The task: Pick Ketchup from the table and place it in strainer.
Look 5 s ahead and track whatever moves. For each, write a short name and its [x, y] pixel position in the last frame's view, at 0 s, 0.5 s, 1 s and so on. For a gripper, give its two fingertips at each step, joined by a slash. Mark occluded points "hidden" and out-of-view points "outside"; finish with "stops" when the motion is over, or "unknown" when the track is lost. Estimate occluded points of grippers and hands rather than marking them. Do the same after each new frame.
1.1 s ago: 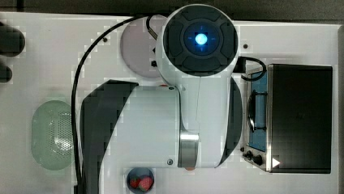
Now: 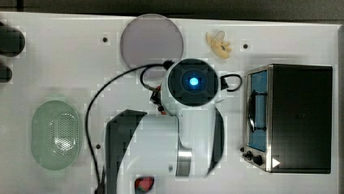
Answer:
red ketchup bottle: [164, 111] [164, 111] [164, 111] [164, 111] [164, 110] [164, 106] [160, 102] [125, 105] [75, 127] [58, 130] [60, 133]
gripper: [193, 115]/[164, 103] [184, 114]/[158, 115] [182, 105]/[158, 109] [182, 113]/[160, 117] [178, 114]/[162, 117] [178, 116]/[163, 119] [178, 107]/[159, 111] [134, 112]/[113, 117] [83, 134]/[63, 138] [62, 137]/[42, 137] [68, 140]/[47, 138]

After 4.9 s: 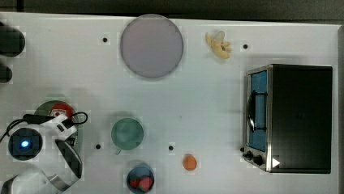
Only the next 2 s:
gripper: [66, 140]/[47, 138] [73, 138]/[47, 136] [83, 126]/[54, 120] [104, 116]/[73, 100] [185, 107]/[160, 80]

